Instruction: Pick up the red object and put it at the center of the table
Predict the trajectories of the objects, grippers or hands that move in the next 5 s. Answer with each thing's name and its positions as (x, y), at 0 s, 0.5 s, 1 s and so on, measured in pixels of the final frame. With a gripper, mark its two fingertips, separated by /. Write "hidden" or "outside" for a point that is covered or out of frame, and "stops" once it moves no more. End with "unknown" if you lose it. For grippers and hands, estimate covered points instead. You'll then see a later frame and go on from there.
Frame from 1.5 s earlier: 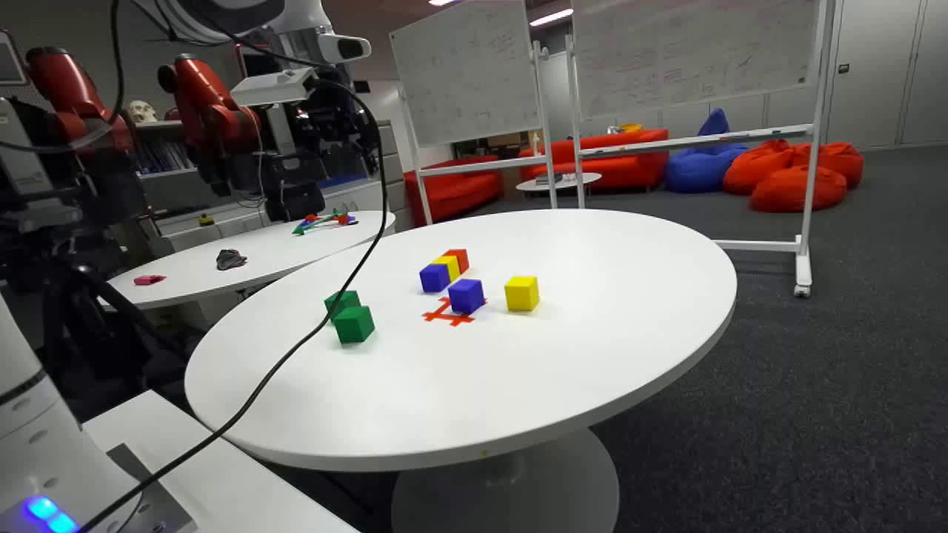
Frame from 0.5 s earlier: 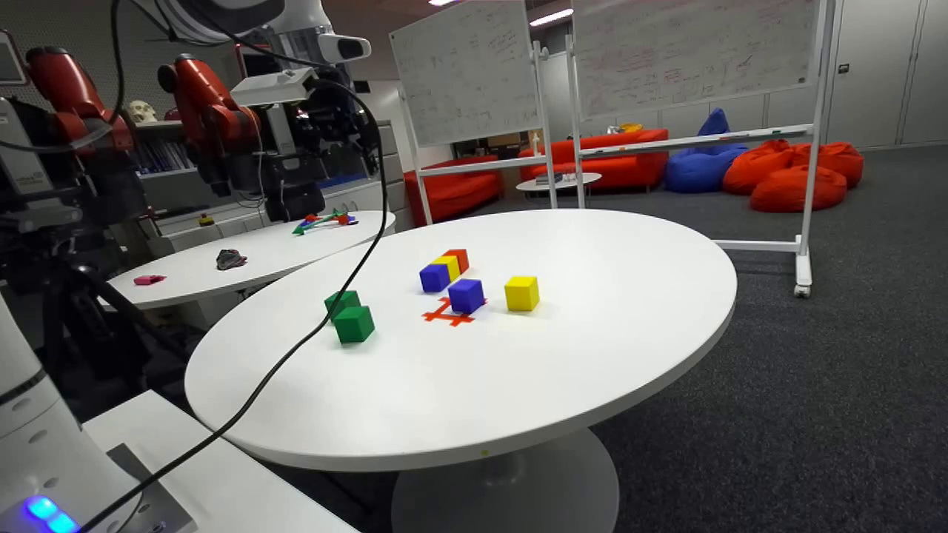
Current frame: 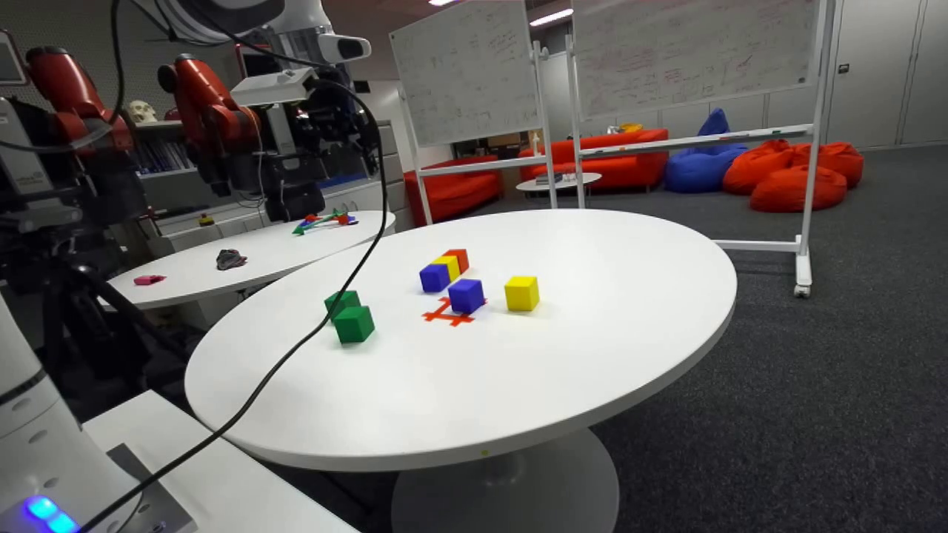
gripper: (375, 177)/(337, 177) (375, 177)/(337, 177) (375, 177)/(337, 177) (375, 177)/(337, 177) (375, 177)/(337, 177) (375, 177)/(337, 177) (375, 177)/(337, 177) (375, 177)/(337, 177) (374, 178)/(337, 177) (382, 170)/(344, 172) (394, 151)/(356, 157)

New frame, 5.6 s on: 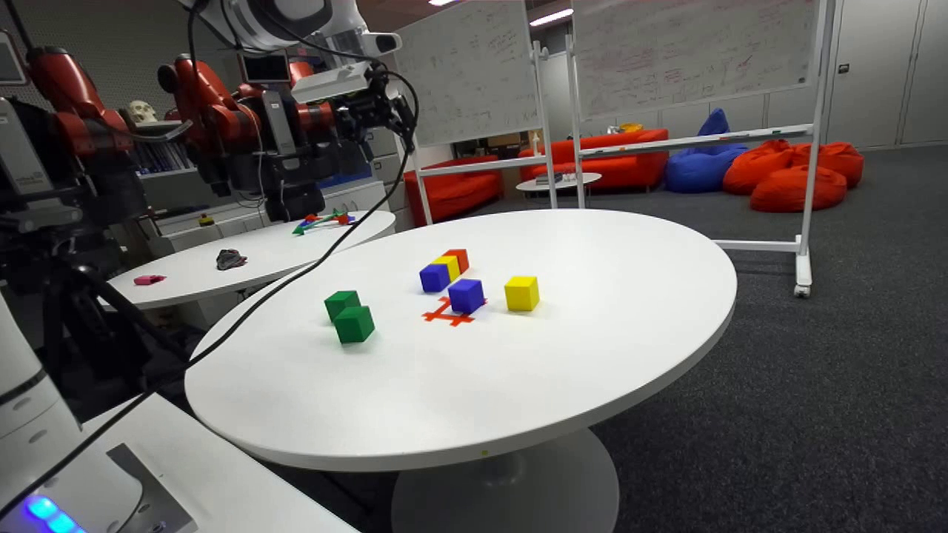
gripper: (411, 154)/(374, 160) (443, 182)/(406, 185) (455, 192)/(419, 194) (456, 191)/(419, 193) (467, 210)/(431, 210) (482, 232)/(446, 230) (482, 233)/(446, 231) (468, 244)/(432, 246) (453, 252)/(417, 258) stops

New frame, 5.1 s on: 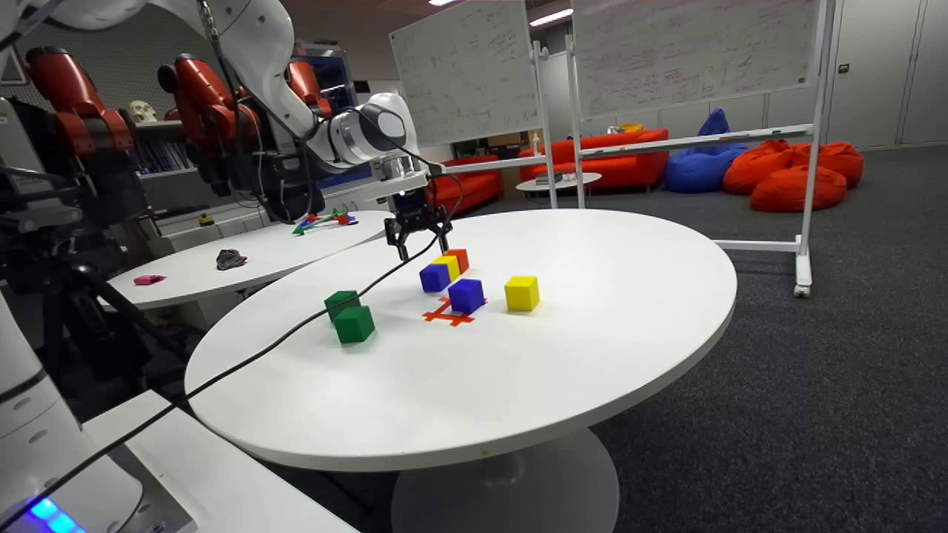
gripper: (445, 254)/(410, 262) (439, 237)/(405, 250) (449, 224)/(420, 243) (450, 224)/(421, 243) (435, 230)/(405, 247) (423, 235)/(393, 249) (423, 235)/(392, 249) (421, 243)/(390, 256) (421, 246)/(389, 258) (416, 247)/(384, 258) (416, 244)/(383, 252)

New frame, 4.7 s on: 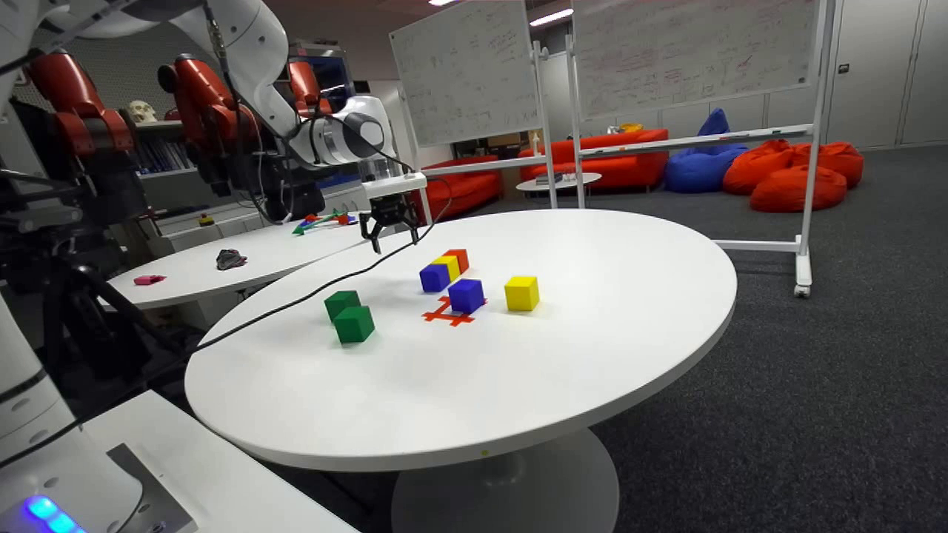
gripper: (416, 244)/(382, 253) (416, 244)/(382, 253) (424, 243)/(389, 251) (428, 237)/(396, 240) (429, 236)/(397, 239) (443, 229)/(413, 229) (470, 217)/(439, 215) (469, 214)/(439, 212) (474, 225)/(445, 222) stops

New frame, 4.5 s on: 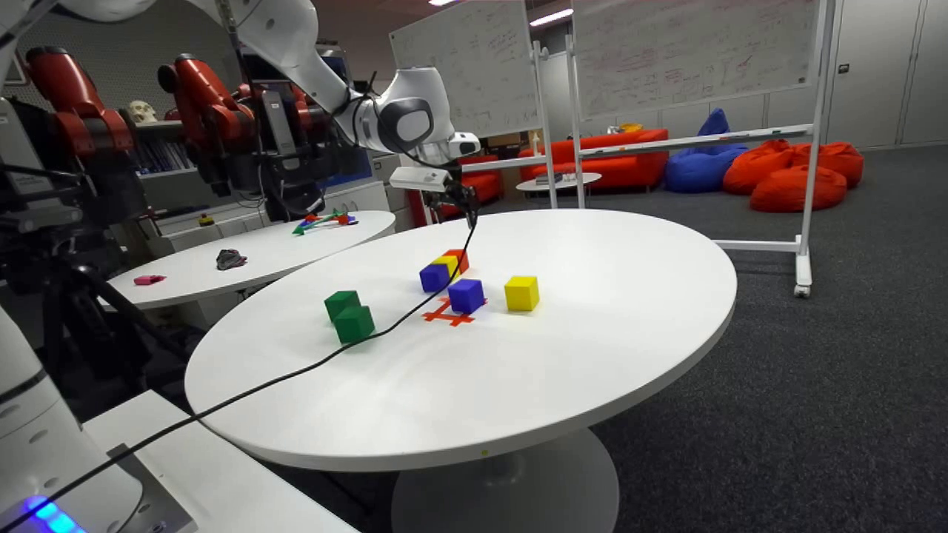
gripper: (474, 227)/(444, 223) (474, 227)/(444, 223) (474, 227)/(444, 223) (474, 227)/(444, 222) (473, 232)/(444, 227) (473, 231)/(444, 225) (475, 232)/(446, 228) (466, 240)/(435, 241) (459, 243)/(428, 246) (462, 243)/(430, 246) (468, 244)/(437, 247)

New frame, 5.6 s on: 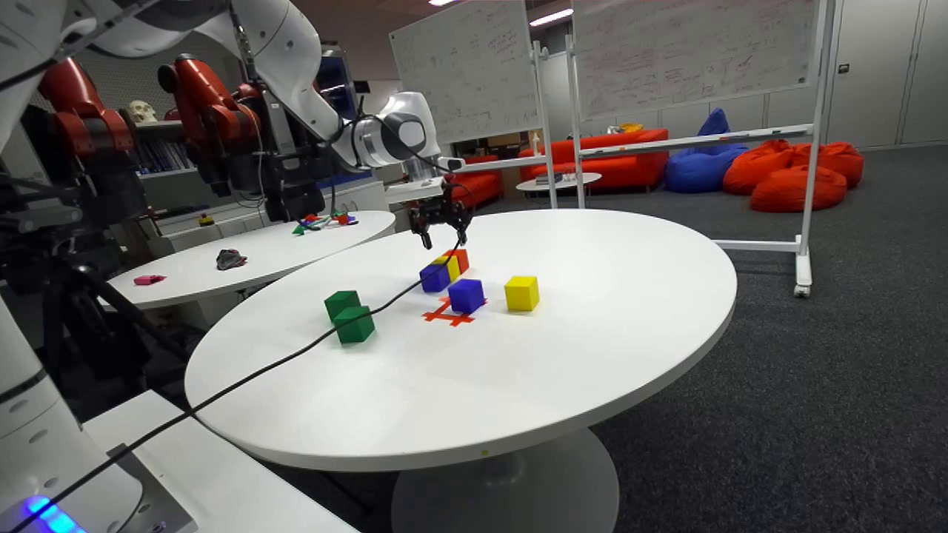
gripper: (464, 245)/(432, 248) (457, 246)/(426, 250) (457, 246)/(426, 250) (460, 251)/(429, 255) (465, 256)/(433, 259) (467, 258)/(436, 261) (468, 258)/(437, 261) (467, 263)/(436, 266) (465, 268)/(434, 270) stops

